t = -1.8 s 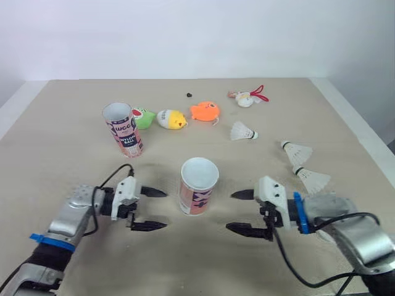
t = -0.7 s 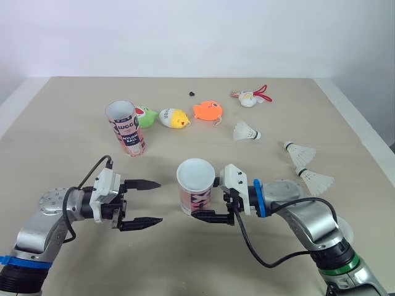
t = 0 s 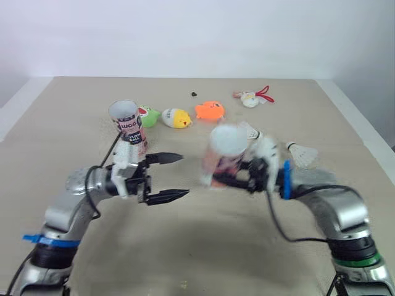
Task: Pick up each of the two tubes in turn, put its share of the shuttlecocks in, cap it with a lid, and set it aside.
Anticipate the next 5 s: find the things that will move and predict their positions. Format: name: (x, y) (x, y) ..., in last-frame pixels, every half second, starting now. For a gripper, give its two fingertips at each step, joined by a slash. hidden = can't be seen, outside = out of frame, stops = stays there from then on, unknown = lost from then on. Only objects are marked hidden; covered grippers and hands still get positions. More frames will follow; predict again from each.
pink tube with white lid: (223, 157) (372, 107) (373, 141) (375, 156) (378, 158) stops
left gripper: (184, 157)/(189, 191) (217, 147)/(223, 179) (229, 156)/(234, 188) (235, 159)/(239, 192) (235, 160)/(239, 193) (235, 161)/(239, 193) (232, 160)/(237, 192) (227, 158)/(234, 188) (222, 156)/(230, 185) (187, 162)/(200, 185) (152, 167)/(170, 184)
right gripper: (217, 160)/(212, 176) (368, 109)/(352, 117) (371, 141)/(355, 150) (366, 155)/(349, 164) (368, 159)/(351, 167) (371, 161)/(352, 168) (370, 168)/(349, 172) (370, 180)/(347, 180) (370, 192)/(346, 189) (307, 173)/(287, 178) (245, 153)/(228, 167)

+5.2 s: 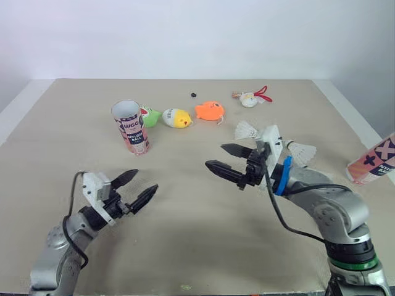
open pink nylon ball tube: (131, 128) (131, 128) (130, 128) (129, 127) (128, 126) (123, 121) (131, 147) (143, 158) (151, 162) (152, 165) (152, 166)
left gripper: (138, 170)/(158, 184) (124, 163)/(146, 171) (119, 155)/(142, 159) (122, 143)/(146, 148) (123, 133)/(146, 137) (117, 129)/(140, 133) (127, 152)/(133, 167) (140, 161)/(142, 177) (147, 164)/(149, 181) (147, 166)/(149, 184) (148, 168)/(150, 186)
right gripper: (220, 146)/(205, 163) (217, 147)/(201, 165) (216, 148)/(200, 166) (218, 148)/(201, 165) (218, 147)/(202, 165) (219, 146)/(202, 163) (225, 135)/(205, 150) (249, 119)/(223, 131) (266, 112)/(237, 122) (269, 122)/(241, 133) (271, 118)/(241, 131)

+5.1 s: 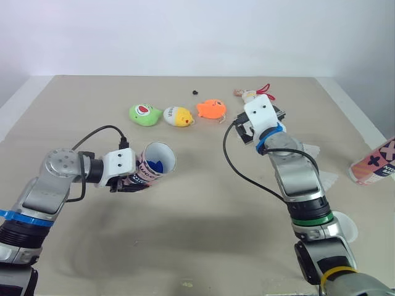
open pink nylon ball tube: (152, 166) (153, 167) (153, 169) (154, 169) (155, 170) (156, 172) (157, 173) (159, 174) (159, 174) (159, 174) (157, 177)
white shuttlecock: (249, 129) hidden hidden (258, 137) (265, 140) (261, 139) (252, 139) hidden hidden hidden (252, 127)
left gripper: (148, 168)/(150, 186) (149, 169)/(151, 188) (150, 170)/(151, 189) (150, 171)/(152, 190) (151, 172)/(153, 191) (152, 173)/(154, 193) (154, 175)/(155, 194) (156, 176)/(158, 195) (156, 176)/(158, 196) (156, 177)/(158, 196) (154, 180)/(155, 200)
right gripper: (270, 113)/(238, 126) (266, 115)/(238, 129) (270, 117)/(243, 134) (282, 119)/(256, 139) (292, 115)/(266, 137) (282, 121)/(258, 141) (262, 133)/(240, 149) (246, 140)/(221, 152) (261, 139)/(235, 147) (266, 139)/(247, 144) (254, 134)/(247, 137)

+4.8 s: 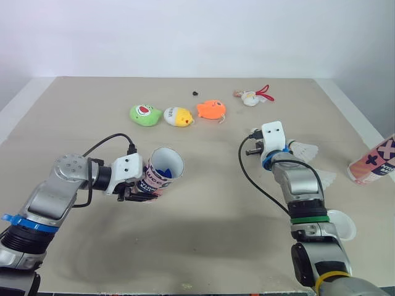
pink tube with white lid: (377, 158) (373, 155) (370, 154) (374, 156) (379, 158) (385, 162) (388, 169) (389, 170) stops
open pink nylon ball tube: (160, 175) (154, 181) (151, 181) (155, 180) (159, 180) (165, 180) (171, 181) (173, 182) stops
white shuttlecock: (262, 136) (237, 114) (193, 154) hidden hidden hidden hidden hidden hidden hidden hidden
white shuttlecock: (318, 178) hidden hidden hidden (320, 181) (323, 183) (330, 185) (333, 186) (330, 184) (310, 174) (269, 159)
white shuttlecock: (302, 151) (298, 150) (293, 149) (298, 151) (304, 154) (309, 155) (314, 157) (317, 158) stops
left gripper: (157, 177)/(159, 197) (151, 184)/(151, 204) (148, 185)/(146, 204) (152, 184)/(150, 204) (156, 184)/(155, 203) (161, 184)/(161, 203) (167, 184)/(168, 203) (170, 185)/(170, 204) stops
right gripper: (264, 141)/(257, 144) (238, 124)/(231, 126) (201, 160)/(197, 168) (215, 141)/(207, 160) (229, 122)/(218, 152) (301, 146)/(277, 166) (333, 194)/(309, 204) (338, 198)/(312, 204) (331, 194)/(313, 197) (313, 185)/(306, 187) (277, 168)/(272, 174)

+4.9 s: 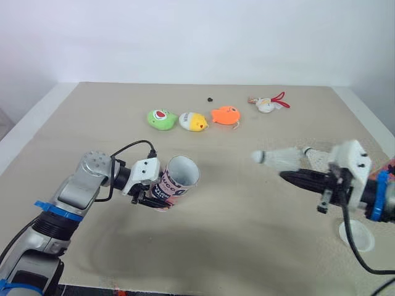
pink tube with white lid: (391, 171) hidden hidden (394, 179) (393, 179) (392, 179) (392, 178) hidden hidden hidden (393, 178)
white shuttlecock: (278, 159) (236, 161) (200, 164) (189, 172) (186, 173) (186, 173) (185, 173) hidden hidden hidden hidden
white shuttlecock: (319, 158) hidden hidden (328, 161) (327, 161) (324, 160) (319, 159) (288, 159) (238, 160) (204, 160) (194, 163)
right gripper: (285, 171)/(279, 174) (245, 158)/(243, 176) (225, 150)/(223, 178) (287, 155)/(268, 176) (327, 166)/(300, 177) (326, 166)/(306, 172) (317, 163)/(307, 166) (285, 162)/(280, 166) (240, 162)/(236, 171) (209, 160)/(205, 173) (201, 147)/(200, 171)

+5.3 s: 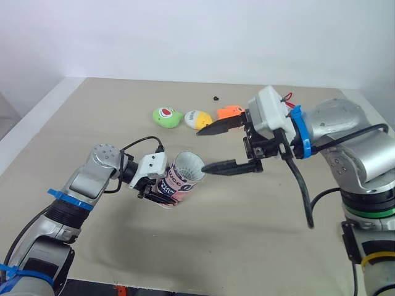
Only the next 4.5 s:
pink tube with white lid: hidden hidden hidden hidden (384, 163) (384, 164) (383, 164) hidden hidden (393, 170)
open pink nylon ball tube: (180, 179) (186, 179) (187, 182) (185, 185) (177, 184) (174, 183) (174, 181) (176, 181) (188, 184) (203, 189)
white shuttlecock: (188, 168) (194, 168) (195, 170) (193, 173) (186, 173) (181, 173) (182, 171) (183, 170) (192, 174) (203, 181)
left gripper: (177, 183)/(177, 202) (182, 183)/(181, 202) (183, 186)/(183, 206) (181, 189)/(181, 209) (172, 188)/(171, 208) (169, 186)/(168, 206) (170, 185)/(169, 204) (173, 184)/(174, 204) (189, 186)/(191, 207) (209, 189)/(212, 212)
right gripper: (196, 134)/(201, 170) (235, 104)/(220, 126) (251, 113)/(236, 134) (241, 133)/(236, 142) (201, 157)/(199, 162) (180, 173)/(182, 177) (173, 167)/(176, 173) (201, 140)/(201, 145) (243, 139)/(241, 143) (291, 161)/(286, 167)

